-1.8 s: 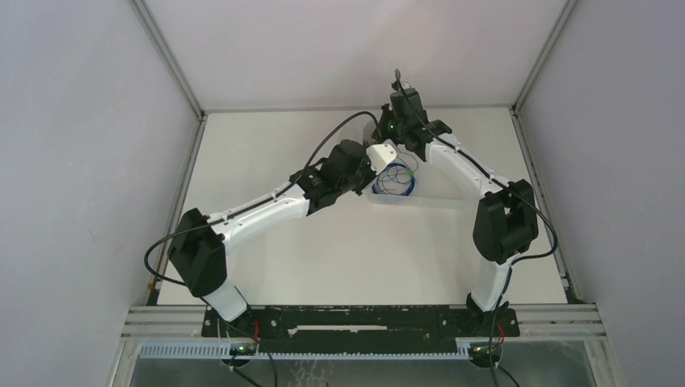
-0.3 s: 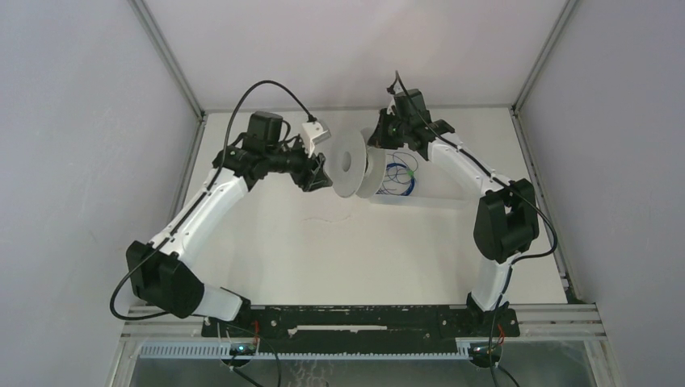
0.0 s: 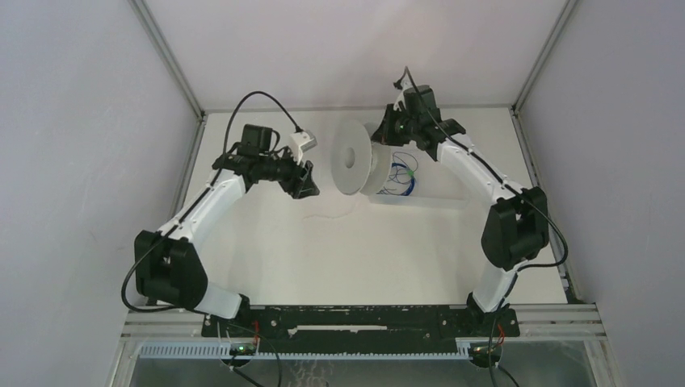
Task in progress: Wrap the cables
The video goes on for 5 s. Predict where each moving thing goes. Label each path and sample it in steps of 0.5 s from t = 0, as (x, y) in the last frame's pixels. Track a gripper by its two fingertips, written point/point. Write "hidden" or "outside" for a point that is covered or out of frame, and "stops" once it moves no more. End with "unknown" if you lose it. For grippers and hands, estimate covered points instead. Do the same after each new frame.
white cable spool: (361, 157) (365, 153) (367, 148) (368, 150) (369, 151) (372, 148) (374, 145) (375, 144) (379, 139) (388, 128) (388, 130)
thin white cable: (341, 211) (346, 204) (349, 196) (350, 197) (351, 198) (352, 196) (353, 194) (354, 194) (358, 189) (366, 175) (376, 173)
robot's left gripper: (311, 181)/(320, 192) (313, 202)/(322, 211) (322, 201)/(329, 209) (330, 205)/(333, 210) (328, 214)/(330, 218) (328, 217)/(329, 218) (328, 220)/(328, 221) (331, 225)/(331, 226) (332, 225)/(332, 225) (329, 205)/(329, 205) (360, 214)/(360, 214)
robot's right gripper: (375, 138)/(375, 138) (378, 132)/(378, 132) (379, 125)/(379, 125) (380, 128)/(380, 128) (383, 126)/(383, 126) (386, 125)/(386, 125) (389, 121)/(389, 121) (390, 121)/(390, 121) (395, 117)/(395, 117) (411, 102)/(411, 102) (402, 115)/(402, 115)

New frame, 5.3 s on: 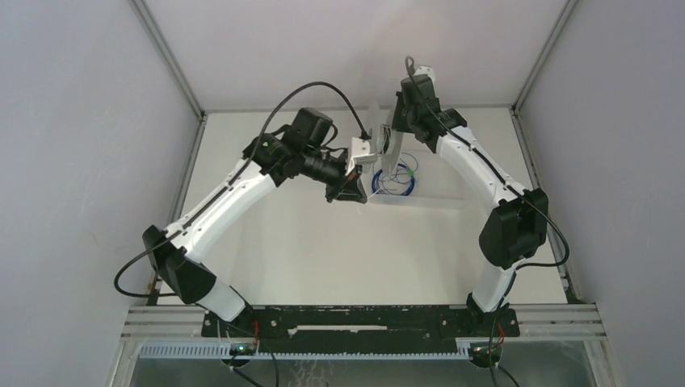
white cable spool: (383, 139) (375, 152) (367, 165) (358, 172) (354, 180) (356, 180) (360, 175) (358, 177) (354, 180) stops
thin white cable: (381, 177) (370, 161) (359, 144) (352, 141) (345, 149) (341, 157) (340, 160) (339, 161) (336, 164) stops
robot's left gripper: (367, 201)/(367, 201) (356, 155)/(356, 155) (342, 127)/(342, 127) (338, 118)/(338, 118) (330, 133)/(330, 133) (319, 146)/(319, 146) (320, 161)/(320, 161) (314, 158)/(314, 158) (319, 160)/(319, 160) (325, 164)/(325, 164) (334, 180)/(334, 180)
robot's right gripper: (398, 121)/(398, 121) (383, 146)/(383, 146) (373, 147)/(373, 147) (360, 148)/(360, 148) (357, 154)/(357, 154) (359, 153)/(359, 153) (363, 149)/(363, 149) (361, 152)/(361, 152) (357, 153)/(357, 153) (358, 147)/(358, 147) (356, 148)/(356, 148)

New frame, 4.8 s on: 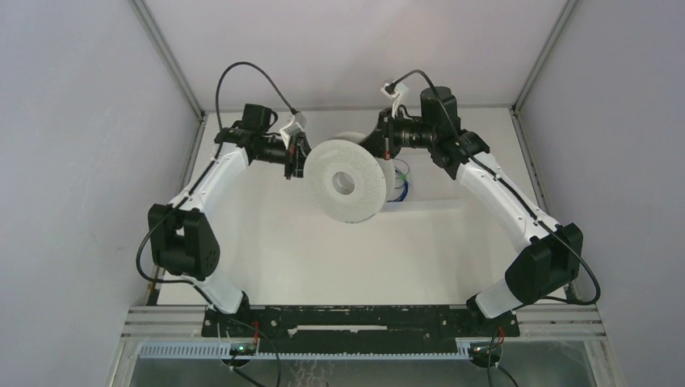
white cable spool: (349, 177) (349, 178) (352, 177) (355, 178) (356, 179) (348, 183) (331, 196) (330, 191) (344, 171) (350, 165) (356, 163)
thin white cable: (333, 167) (333, 169) (336, 169) (338, 172) (338, 186) (330, 209) (315, 243) (315, 244) (327, 220) (336, 211) (349, 204)
robot's left gripper: (330, 174)/(330, 174) (332, 182)/(332, 184) (328, 176)/(326, 183) (321, 159)/(321, 169) (310, 150)/(311, 161) (292, 132)/(297, 145) (281, 140)/(290, 153) (269, 170)/(282, 185) (291, 220)/(294, 239) (304, 225)/(305, 243) (307, 237)/(307, 237)
robot's right gripper: (356, 148)/(356, 148) (356, 148)/(356, 148) (357, 148)/(357, 148) (361, 150)/(361, 150) (362, 151)/(362, 151) (353, 156)/(353, 156) (336, 171)/(336, 171) (337, 168)/(337, 168) (355, 149)/(355, 149) (363, 143)/(363, 143) (366, 142)/(366, 142)

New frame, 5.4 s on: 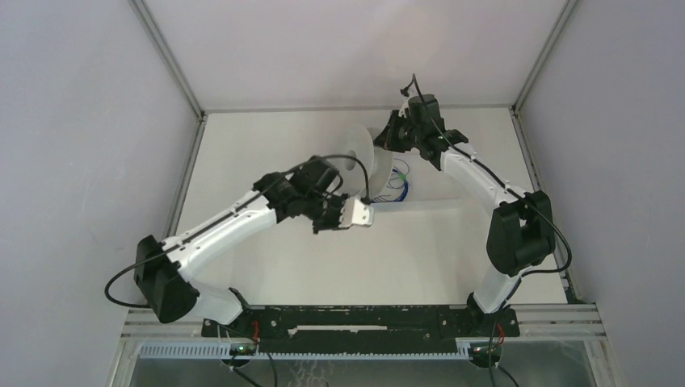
white cable spool: (362, 163) (353, 186) (349, 195) (348, 198) (350, 196) (352, 194) stops
thin white cable: (365, 197) (363, 176) (351, 157) (341, 167) (333, 170) (326, 168) (326, 174) (330, 179) (333, 178) (334, 180) (336, 183)
robot's left gripper: (343, 227)/(343, 227) (350, 157)/(350, 157) (329, 137)/(329, 137) (322, 163)/(322, 163) (313, 172)/(313, 172) (305, 169)/(305, 169) (298, 183)/(298, 183) (309, 178)/(309, 178) (321, 173)/(321, 173) (328, 178)/(328, 178) (328, 180)/(328, 181)
robot's right gripper: (375, 143)/(375, 143) (362, 166)/(362, 166) (351, 168)/(351, 168) (350, 170)/(350, 170) (356, 166)/(356, 166) (357, 164)/(357, 164) (358, 159)/(358, 159) stops

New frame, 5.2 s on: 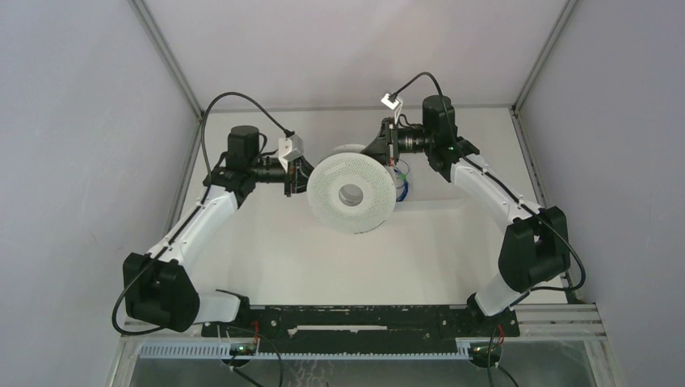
white cable spool: (352, 189) (350, 187) (348, 188) (345, 190) (338, 195) (332, 198) (334, 189) (344, 168) (346, 165) (345, 166) (338, 182)
thin white cable: (336, 184) (335, 183) (333, 186) (332, 193) (326, 207) (320, 220) (322, 222) (328, 211) (333, 209) (343, 202) (355, 187)
robot's left gripper: (328, 181)/(328, 183) (321, 178)/(322, 182) (313, 173)/(314, 177) (302, 166)/(304, 173) (282, 155)/(287, 165) (274, 151)/(280, 163) (274, 171)/(281, 184) (302, 225)/(304, 243) (324, 235)/(324, 252) (344, 235)/(344, 235) (379, 180)/(379, 180)
robot's right gripper: (353, 161)/(353, 161) (353, 160)/(353, 160) (353, 159)/(353, 159) (349, 164)/(349, 164) (341, 172)/(341, 172) (336, 178)/(336, 178) (336, 175)/(336, 175) (355, 149)/(355, 149) (359, 146)/(359, 146) (359, 147)/(359, 147) (347, 165)/(347, 165)

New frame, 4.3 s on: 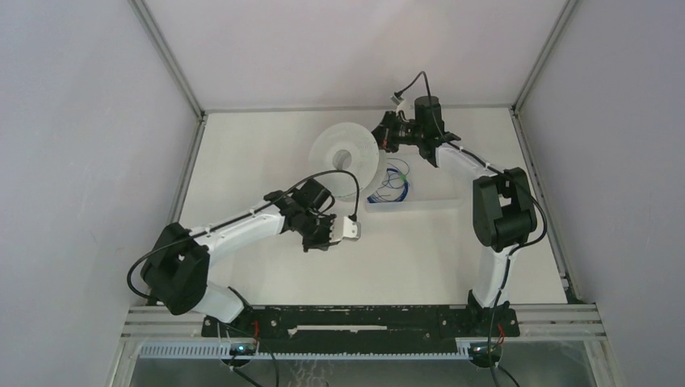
white cable spool: (348, 163) (339, 175) (335, 196) (336, 209) (336, 209) (327, 221) (318, 225) (315, 224) (322, 225) (329, 232) (332, 234)
thin white cable: (337, 207) (356, 192) (350, 178) (341, 170) (332, 184) (322, 202) (313, 210) (310, 210) (315, 211) (321, 219) (323, 221)
robot's left gripper: (328, 249)/(328, 249) (376, 187)/(376, 187) (364, 163)/(364, 163) (336, 158)/(336, 158) (322, 176)/(322, 176) (315, 195)/(315, 195) (307, 206)/(307, 206) (305, 202)/(305, 202) (304, 210)/(304, 210) (305, 211)/(305, 211) (306, 218)/(306, 218)
robot's right gripper: (359, 144)/(359, 144) (351, 158)/(351, 158) (343, 175)/(343, 175) (337, 186)/(337, 186) (337, 184)/(337, 184) (327, 195)/(327, 195) (317, 202)/(317, 202) (314, 205)/(314, 205) (313, 188)/(316, 188) (320, 176)/(325, 176) (324, 160)/(330, 159)

